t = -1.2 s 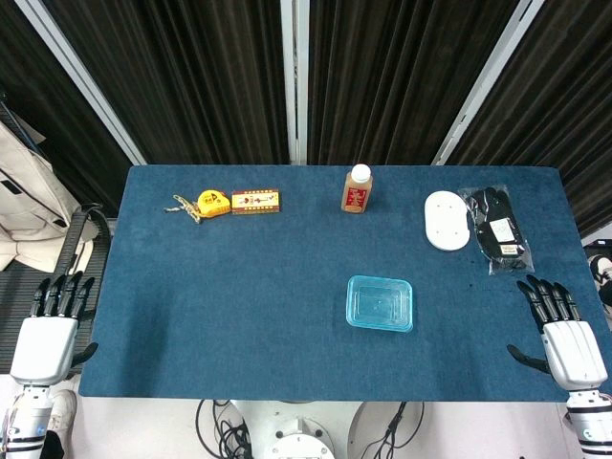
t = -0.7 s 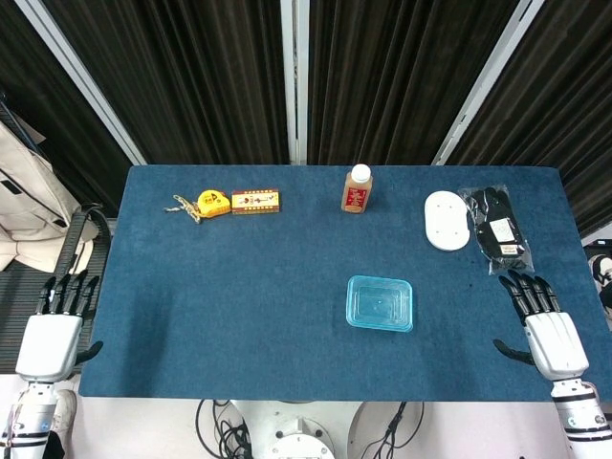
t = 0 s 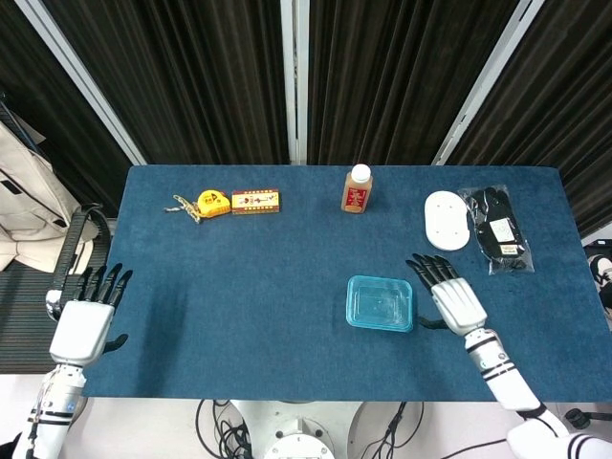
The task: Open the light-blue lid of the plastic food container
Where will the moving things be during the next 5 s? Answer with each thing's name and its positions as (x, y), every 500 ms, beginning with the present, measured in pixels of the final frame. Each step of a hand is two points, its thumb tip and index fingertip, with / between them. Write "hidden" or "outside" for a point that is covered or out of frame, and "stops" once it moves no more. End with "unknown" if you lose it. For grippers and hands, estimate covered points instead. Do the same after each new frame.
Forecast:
light-blue plastic lid: (380, 303) (323, 283) (315, 278) (315, 279) (314, 281) (312, 284) (315, 282) (314, 277) (318, 285) stops
clear plastic food container: (380, 304) (323, 284) (315, 279) (315, 280) (314, 282) (312, 285) (315, 283) (314, 278) (318, 286) stops
left robot hand: (126, 337)/(131, 272) (129, 335)/(134, 271) (197, 322)/(222, 269) (257, 307)/(298, 262) (277, 296)/(320, 251) (282, 295)/(327, 253) (290, 295)/(335, 256) (291, 293)/(326, 247) (295, 303)/(323, 252) (303, 304)/(330, 253) (303, 304)/(330, 253)
right robot hand: (418, 319)/(406, 261) (354, 304)/(326, 247) (405, 303)/(388, 244) (452, 309)/(447, 247) (456, 316)/(453, 254) (459, 318)/(457, 256) (456, 321)/(455, 259) (414, 326)/(407, 266) (346, 328)/(335, 274) (334, 327)/(324, 274) (329, 323)/(319, 273)

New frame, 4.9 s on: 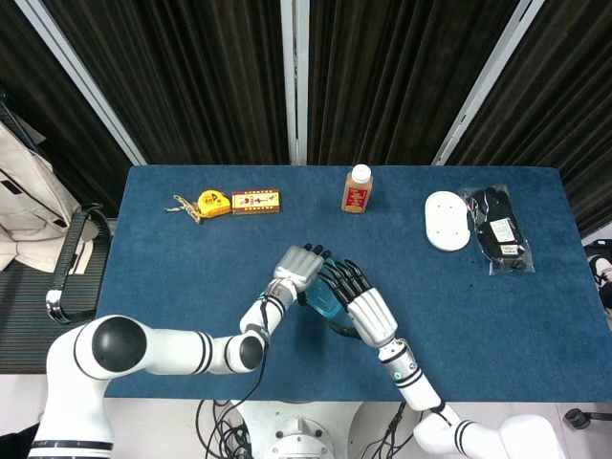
light-blue plastic lid: (323, 286) (323, 285) (323, 284) (323, 284) (322, 284) (322, 284) (325, 285) (330, 281) (328, 279) (361, 292) (414, 284)
clear plastic food container: (323, 287) (323, 286) (323, 285) (323, 285) (322, 285) (322, 287) (325, 290) (329, 289) (340, 290) stops
left robot hand: (303, 304)/(330, 253) (303, 304)/(329, 253) (303, 304)/(329, 253) (303, 304)/(328, 253) (302, 305)/(327, 253) (302, 307)/(329, 253) (301, 309)/(331, 257) (298, 307)/(325, 252) (276, 299)/(302, 245) (252, 285)/(274, 228) (225, 287)/(242, 226)
right robot hand: (329, 323)/(319, 273) (328, 320)/(318, 272) (329, 318)/(320, 268) (329, 317)/(322, 266) (327, 315)/(321, 269) (329, 312)/(322, 276) (336, 307)/(327, 284) (339, 304)/(334, 290) (348, 293)/(338, 283) (375, 276)/(367, 268) (425, 265)/(418, 257)

